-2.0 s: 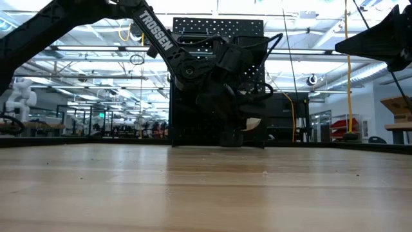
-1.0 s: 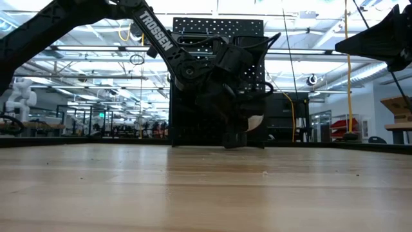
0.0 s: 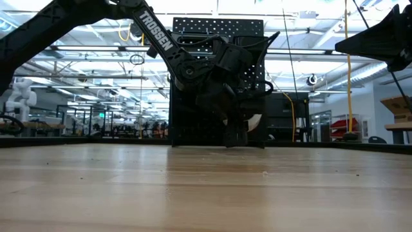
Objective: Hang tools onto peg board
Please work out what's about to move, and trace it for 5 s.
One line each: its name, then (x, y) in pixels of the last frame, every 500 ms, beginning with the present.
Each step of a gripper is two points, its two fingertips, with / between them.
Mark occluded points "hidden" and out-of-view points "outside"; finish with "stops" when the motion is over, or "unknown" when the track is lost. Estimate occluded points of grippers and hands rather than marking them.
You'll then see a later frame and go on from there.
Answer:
robot's left gripper: (246, 114)/(247, 127) (247, 114)/(247, 127) (248, 114)/(248, 126) (243, 111)/(245, 123) (249, 111)/(250, 124) (254, 113)/(255, 126) (247, 110)/(251, 126) (249, 107)/(253, 125) (252, 106)/(255, 123) (255, 99)/(259, 117) (254, 109)/(255, 127)

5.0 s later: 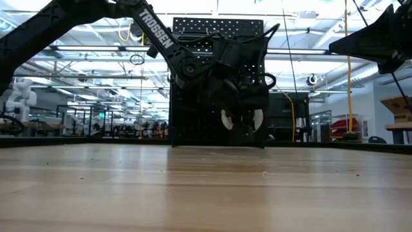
beige masking tape roll: (242, 115) (250, 118) (246, 117) (244, 117) (245, 116) (247, 113) (245, 116) stops
robot's left gripper: (254, 109)/(255, 127) (257, 105)/(258, 123) (254, 106)/(255, 123) (252, 105)/(253, 123) (249, 106)/(253, 122) (253, 99)/(258, 115) (250, 105)/(256, 120) (251, 105)/(256, 120) (254, 101)/(260, 117) (260, 97)/(266, 114) (256, 42)/(269, 50)

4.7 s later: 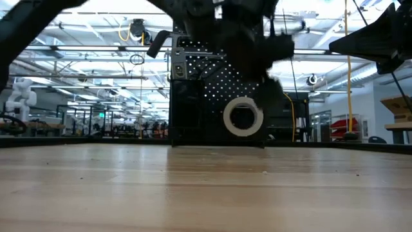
robot's left gripper: (267, 80)/(275, 98) (235, 27)/(248, 29) (175, 5)/outside (146, 12)/outside (137, 26)/(135, 10) (132, 40)/(128, 26) (130, 52)/(123, 37) (130, 52)/(121, 36) (129, 60)/(122, 44) (128, 67)/(121, 52) (128, 68)/(121, 53)
robot's right gripper: (330, 48)/(330, 48) (328, 35)/(328, 35) outside outside (322, 25)/(322, 25) (322, 54)/(322, 54) (318, 69)/(318, 69) (316, 78)/(316, 78) (318, 80)/(318, 80) (313, 83)/(313, 83) (313, 83)/(313, 83)

